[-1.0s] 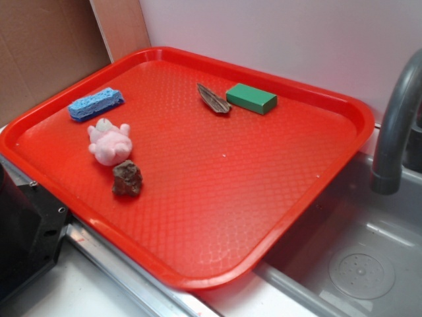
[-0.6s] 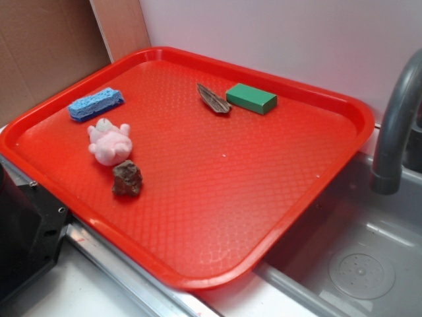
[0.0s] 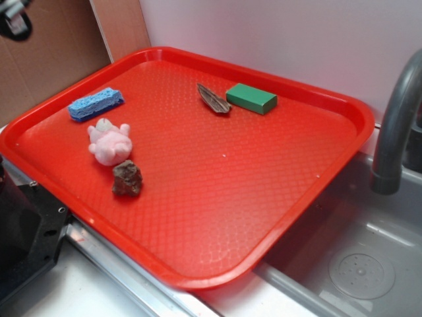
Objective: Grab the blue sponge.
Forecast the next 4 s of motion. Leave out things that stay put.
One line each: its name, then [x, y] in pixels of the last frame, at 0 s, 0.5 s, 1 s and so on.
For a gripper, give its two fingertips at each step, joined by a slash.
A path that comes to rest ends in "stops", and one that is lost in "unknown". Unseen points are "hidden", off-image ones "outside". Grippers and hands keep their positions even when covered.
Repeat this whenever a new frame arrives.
blue sponge: [96, 104] [96, 104] [96, 104] [96, 104] [96, 104] [96, 104] [96, 104] [93, 101] [87, 94]
robot's right gripper: [7, 24]/[28, 32] [53, 64]/[67, 77] [63, 98]/[77, 114] [67, 106]/[79, 120] [52, 93]/[60, 102] [40, 83]/[55, 100] [62, 87]/[76, 105] [87, 100]/[101, 118] [88, 103]/[99, 116]

